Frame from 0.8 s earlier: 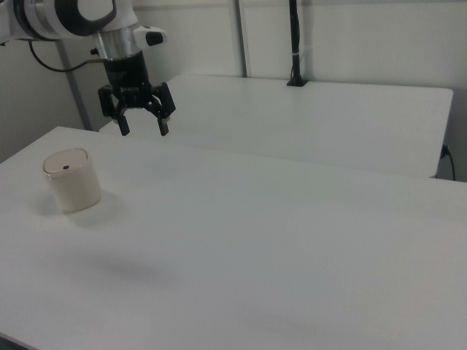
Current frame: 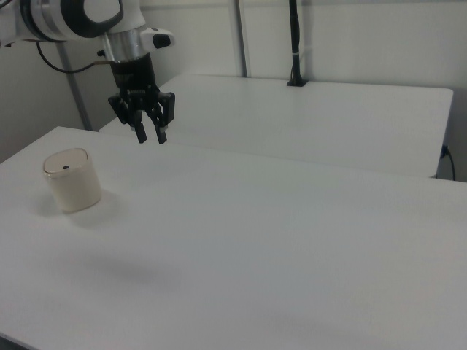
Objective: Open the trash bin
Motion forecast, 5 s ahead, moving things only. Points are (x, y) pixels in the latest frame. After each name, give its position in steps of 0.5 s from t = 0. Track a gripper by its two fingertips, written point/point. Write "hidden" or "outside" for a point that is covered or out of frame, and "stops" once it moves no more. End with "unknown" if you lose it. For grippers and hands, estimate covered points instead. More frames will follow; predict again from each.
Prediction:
cream trash bin lid: (66, 160) (66, 160) (66, 161) (66, 161) (66, 161) (65, 158) (62, 152) (60, 146) (59, 142) (59, 140) (58, 138)
gripper: (165, 142)/(144, 141) (149, 138)/(149, 138) (98, 135)/(98, 135) (73, 150)/(72, 150) (68, 159)/(67, 159) (65, 167)/(65, 167) (65, 167)/(65, 167) (69, 146)/(68, 146) (103, 131)/(102, 131) (131, 147)/(130, 147) (146, 143)/(128, 142)

